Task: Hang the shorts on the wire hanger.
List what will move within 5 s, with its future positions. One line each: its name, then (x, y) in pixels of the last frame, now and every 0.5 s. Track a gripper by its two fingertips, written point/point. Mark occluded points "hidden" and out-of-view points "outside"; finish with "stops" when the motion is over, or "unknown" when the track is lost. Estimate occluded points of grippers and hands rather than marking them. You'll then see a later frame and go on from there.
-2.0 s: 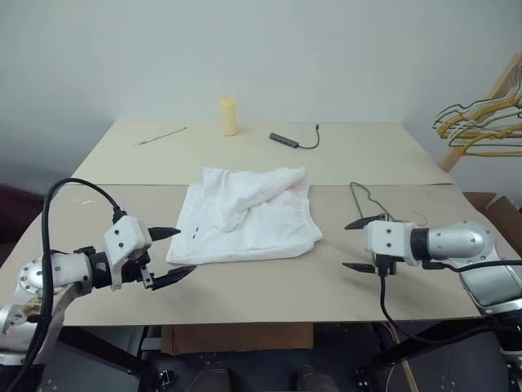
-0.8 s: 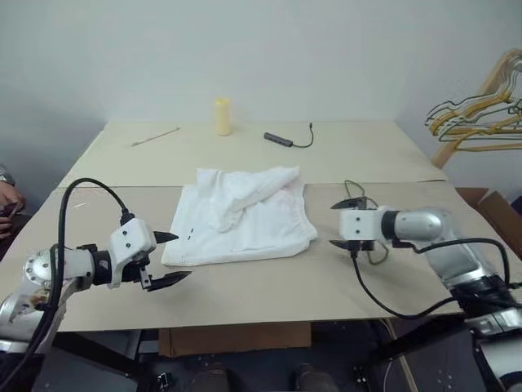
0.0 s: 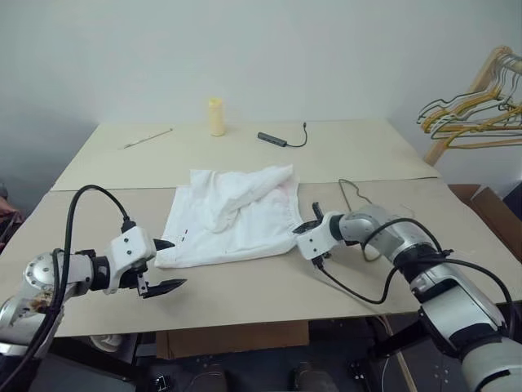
white shorts: (233, 219) (232, 220) (231, 226) (229, 233) (234, 210) (218, 118) (237, 196) (230, 235) (226, 249) (225, 251) (214, 253)
green wire hanger: (366, 217) (364, 216) (363, 216) (362, 216) (365, 217) (361, 214) (356, 216) (360, 216) (360, 216) (360, 216) (346, 212)
left gripper: (175, 245)/(188, 279) (177, 247)/(184, 282) (169, 261)/(173, 283) (161, 277)/(163, 284) (184, 191)/(185, 195) (135, 66)/(138, 71) (165, 227)/(166, 231) (147, 297)/(148, 301) (154, 283)/(148, 324) (206, 220)/(216, 262) (216, 234)/(224, 276)
right gripper: (292, 231)/(296, 235) (294, 236)/(297, 239) (294, 242)/(298, 245) (295, 250)/(299, 253) (285, 188)/(288, 192) (299, 110)/(298, 115) (287, 210)/(290, 213) (297, 261)/(301, 265) (294, 256)/(309, 293) (333, 200)/(321, 201) (330, 218)/(318, 221)

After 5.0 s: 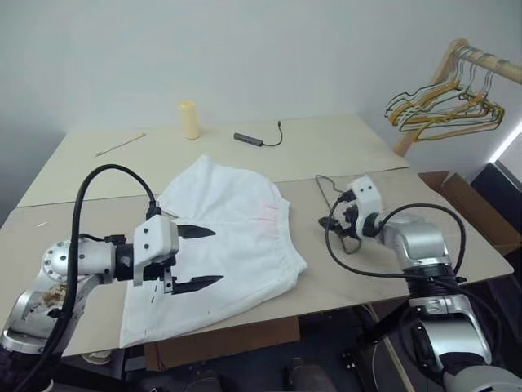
green wire hanger: (346, 212) (346, 213) (343, 213) (337, 165) (283, 147) (251, 138) (246, 138) (217, 135) (214, 123) (227, 135) (232, 139)
left gripper: (216, 234)/(224, 276) (218, 234)/(226, 278) (221, 232)/(228, 276) (229, 174)/(251, 189) (236, 145)/(245, 153) (237, 129)/(239, 132) (234, 130)/(237, 133) (192, 127)/(195, 130) (175, 112)/(179, 115) (188, 123)/(192, 126) (195, 127)/(198, 130)
right gripper: (330, 218)/(318, 221) (325, 229)/(318, 233) (338, 228)/(333, 230) (336, 186)/(333, 189) (298, 184)/(296, 187) (277, 182)/(272, 188) (279, 175)/(263, 197) (301, 208)/(298, 236) (268, 222)/(266, 237) (258, 222)/(255, 238) (260, 229)/(259, 231)

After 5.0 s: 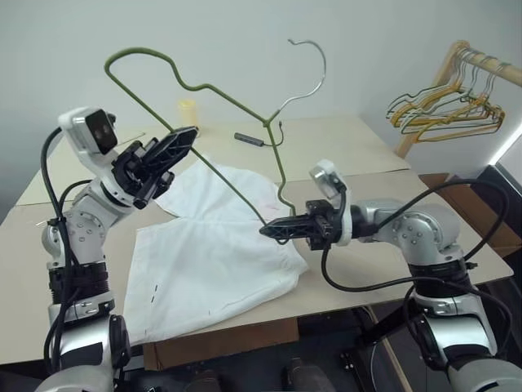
white shorts: (214, 254) (213, 254) (212, 255) (211, 255) (214, 254) (216, 253) (214, 252) (219, 249) (228, 242) (228, 234) (214, 247)
green wire hanger: (232, 139) (274, 176) (316, 214) (345, 243) (334, 237) (323, 232) (313, 232) (311, 224) (311, 205) (296, 174) (268, 184)
left gripper: (195, 127)/(198, 130) (207, 159)/(213, 172) (219, 192)/(228, 214) (228, 222)/(239, 252) (226, 222)/(237, 253) (224, 223)/(236, 253) (224, 225)/(236, 256) (223, 228)/(234, 259) (223, 228)/(235, 258) (220, 202)/(233, 234) (183, 122)/(198, 164)
right gripper: (260, 229)/(259, 231) (295, 249)/(293, 251) (330, 269)/(328, 271) (353, 284)/(352, 287) (345, 278)/(344, 281) (338, 272)/(336, 274) (333, 274)/(331, 276) (326, 263)/(325, 265) (320, 242)/(318, 244) (315, 224)/(313, 226) (300, 222)/(299, 225)

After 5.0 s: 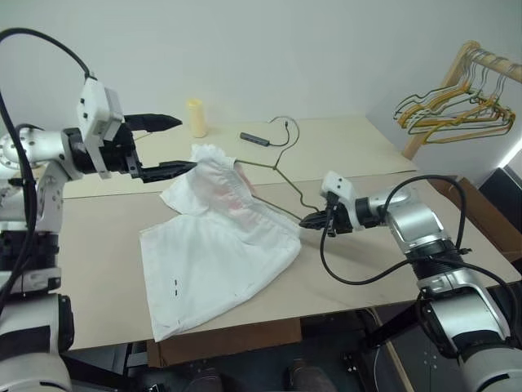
white shorts: (214, 247) (209, 252) (204, 255) (199, 257) (197, 257) (193, 258) (196, 257) (212, 254) (228, 251) (238, 248) (240, 241)
green wire hanger: (268, 184) (251, 192) (242, 195) (232, 195) (227, 188) (226, 185) (227, 184) (226, 187) (226, 190) (227, 191) (232, 186)
left gripper: (183, 122)/(198, 164) (181, 151)/(192, 180) (185, 171)/(195, 192) (188, 185)/(196, 198) (182, 179)/(191, 192) (182, 177)/(191, 189) (182, 177)/(191, 189) (182, 181)/(191, 193) (182, 185)/(190, 197) (183, 187)/(191, 198) (186, 180)/(194, 192)
right gripper: (300, 222)/(299, 225) (292, 226)/(290, 228) (286, 226)/(284, 229) (278, 219)/(276, 225) (304, 188)/(291, 213) (292, 228)/(279, 240) (274, 242)/(272, 245) (290, 230)/(288, 233) (306, 218)/(304, 220) (313, 207)/(310, 209) (293, 190)/(291, 193)

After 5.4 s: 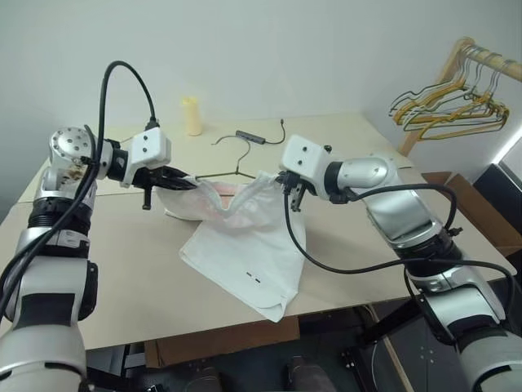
white shorts: (242, 236) (247, 239) (251, 243) (253, 243) (252, 237) (306, 236) (373, 236) (428, 229) (462, 225) stops
green wire hanger: (237, 182) (237, 182) (240, 183) (238, 182) (250, 170) (338, 179) (436, 194) hidden hidden hidden hidden
left gripper: (189, 176)/(197, 187) (191, 175)/(199, 186) (193, 175)/(202, 187) (193, 173)/(202, 185) (178, 141)/(189, 172) (181, 136)/(194, 170) (189, 136)/(203, 170) (187, 135)/(201, 172) (189, 137)/(202, 176) (191, 140)/(204, 179) (192, 140)/(204, 180)
right gripper: (277, 176)/(275, 180) (284, 178)/(276, 195) (291, 179)/(276, 207) (287, 189)/(275, 201) (291, 191)/(285, 195) (356, 199)/(353, 203) (431, 210)/(429, 213) outside outside outside outside

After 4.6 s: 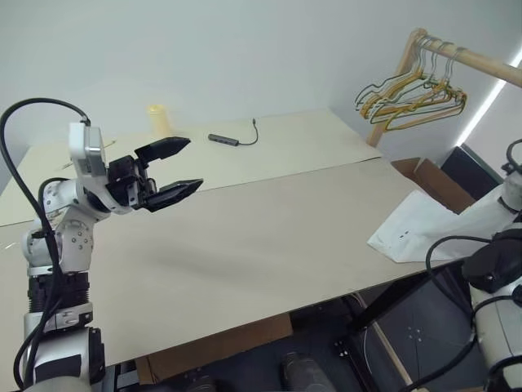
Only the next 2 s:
white shorts: (462, 225) (462, 225) (472, 237) (483, 253) (494, 269)
left gripper: (192, 140)/(204, 180) (193, 140)/(204, 180) (186, 161)/(201, 197) (177, 187)/(197, 218) (169, 213)/(193, 238)

